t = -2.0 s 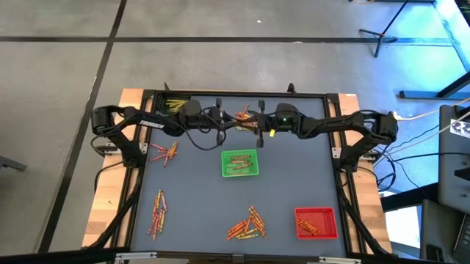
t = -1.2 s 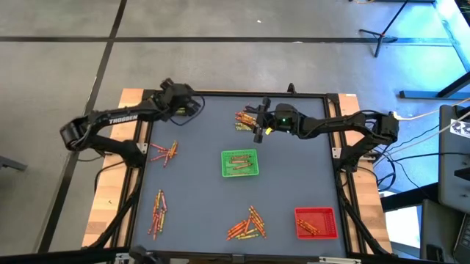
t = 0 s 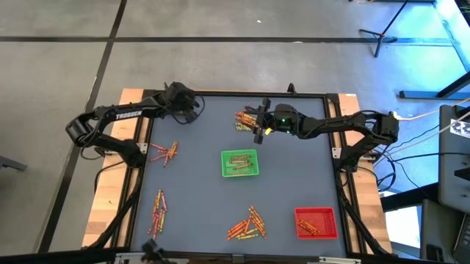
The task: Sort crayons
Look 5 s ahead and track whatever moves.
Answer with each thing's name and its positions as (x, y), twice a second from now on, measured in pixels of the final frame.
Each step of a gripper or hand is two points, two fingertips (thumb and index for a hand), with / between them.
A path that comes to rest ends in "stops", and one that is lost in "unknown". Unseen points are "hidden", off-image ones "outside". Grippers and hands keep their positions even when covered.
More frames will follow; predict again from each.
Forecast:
orange crayon: (245, 111) (245, 111) (245, 111) (245, 111) (245, 111) (245, 111) (245, 111) (245, 111) hidden hidden (292, 178)
hand on the right: outside outside (278, 260)/(275, 254) (269, 248)/(264, 238) (266, 244)/(261, 235) (267, 242)/(262, 234) (268, 241)/(262, 234) (269, 243)/(264, 236) outside outside outside
robot's left gripper: (191, 100)/(194, 104) (219, 121)/(220, 126) (221, 124)/(222, 131) stops
robot's right gripper: (242, 123)/(244, 113) (244, 121)/(245, 113) (248, 106)/(250, 99) (244, 107)/(244, 100) (245, 110)/(245, 103) (245, 112)/(244, 105) (245, 112)/(245, 109) (246, 108)/(246, 108) (255, 118)/(255, 118) (277, 150)/(277, 150) (299, 182)/(299, 181)

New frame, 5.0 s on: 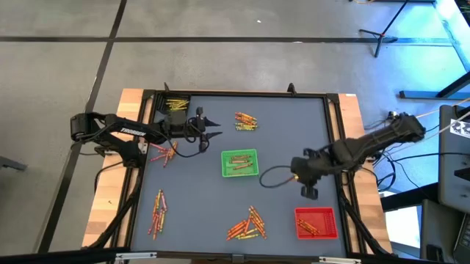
orange crayon: (292, 178) (306, 199) (315, 216) (309, 220) stops
robot's left gripper: (222, 126)/(223, 132) (223, 129)/(223, 135) (223, 129)/(223, 135) (222, 126)/(223, 132) (223, 125)/(224, 131) (223, 113)/(225, 119) (222, 113)/(223, 118) (223, 107)/(225, 113) stops
robot's right gripper: (299, 182)/(299, 181) (312, 209)/(312, 208) (318, 216)/(319, 215) (310, 213)/(312, 207) (287, 167)/(289, 160) (269, 139)/(272, 133) (261, 126)/(264, 120) (256, 129)/(258, 123) (253, 132)/(255, 127) (250, 132)/(251, 126) (249, 132)/(250, 126)

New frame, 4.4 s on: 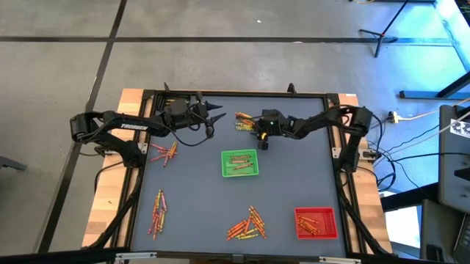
yellow crayon: (245, 129) (245, 129) (245, 129) (246, 130) (246, 130) (247, 131) (247, 131) (242, 129) (236, 128) stops
robot's left gripper: (225, 107)/(226, 113) (225, 107)/(226, 113) (225, 107)/(226, 113) (225, 107)/(226, 113) (225, 107)/(226, 113) (225, 108)/(227, 115) (227, 117)/(228, 123) (228, 123)/(229, 132) (231, 124)/(231, 134) (236, 127)/(236, 133) (236, 130)/(236, 130)
robot's right gripper: (250, 133)/(251, 127) (249, 133)/(250, 127) (249, 134)/(250, 128) (250, 135)/(251, 130) (252, 132)/(252, 132) (254, 131)/(254, 131) (253, 133)/(253, 133) (245, 131)/(245, 130) (241, 130)/(241, 129) stops

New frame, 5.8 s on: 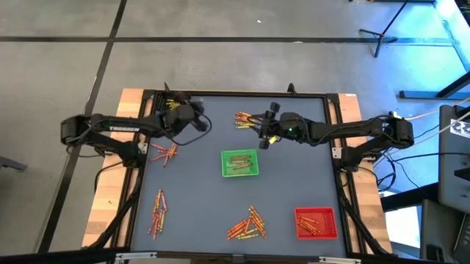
yellow crayon: (198, 105) hidden hidden hidden hidden hidden (178, 107) stops
robot's left gripper: (199, 100)/(200, 101) (177, 98)/(177, 98) (175, 98)/(180, 102) (179, 109)/(183, 113) (210, 114)/(213, 119) (220, 123)/(221, 129) stops
robot's right gripper: (249, 125)/(252, 116) (248, 128)/(250, 118) (248, 128)/(250, 118) (248, 128)/(250, 119) (248, 128)/(250, 119) (252, 122)/(256, 114) (254, 128)/(257, 121) (250, 132)/(252, 125) (245, 134)/(247, 127) (247, 129)/(247, 129) (245, 128)/(245, 128)

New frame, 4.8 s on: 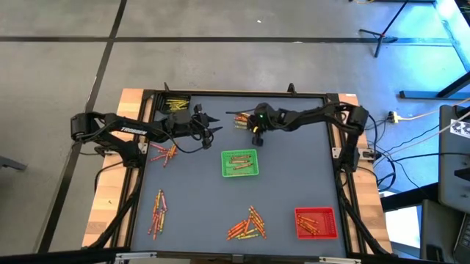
yellow crayon: (244, 127) (238, 131) (232, 138) (229, 139) (229, 139) (216, 122) hidden (178, 104) hidden (172, 106) (172, 106)
robot's left gripper: (221, 121)/(223, 127) (223, 125)/(224, 131) (225, 134)/(225, 141) (226, 137)/(226, 141) (226, 137)/(226, 138) (213, 122)/(213, 122) (180, 108)/(181, 108) (172, 105)/(174, 106) (198, 111)/(201, 116) (217, 124)/(218, 129) (223, 123)/(224, 128)
robot's right gripper: (247, 128)/(247, 128) (243, 132)/(243, 132) (237, 139)/(237, 139) (235, 139)/(235, 139) (235, 140)/(235, 139) (244, 143)/(244, 136) (246, 142)/(246, 133) (246, 143)/(246, 134) (246, 142)/(246, 133) (251, 130)/(253, 122) (252, 133)/(253, 125)

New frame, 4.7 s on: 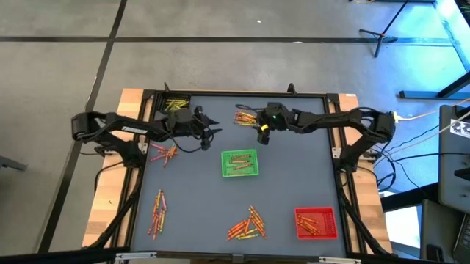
robot's left gripper: (221, 124)/(222, 129) (223, 122)/(224, 128) (224, 120)/(225, 126) (223, 118)/(224, 124) (223, 118)/(224, 124) (223, 118)/(224, 124) (224, 118)/(225, 124) (231, 122)/(231, 128) (242, 120)/(242, 126) (242, 125)/(242, 127) (242, 126)/(242, 127)
robot's right gripper: (252, 128)/(254, 120) (252, 134)/(252, 127) (249, 130)/(250, 123) (251, 129)/(252, 123) (253, 132)/(254, 126) (254, 130)/(255, 129) (252, 125)/(252, 124) (247, 120)/(247, 120) (244, 123)/(244, 123) stops

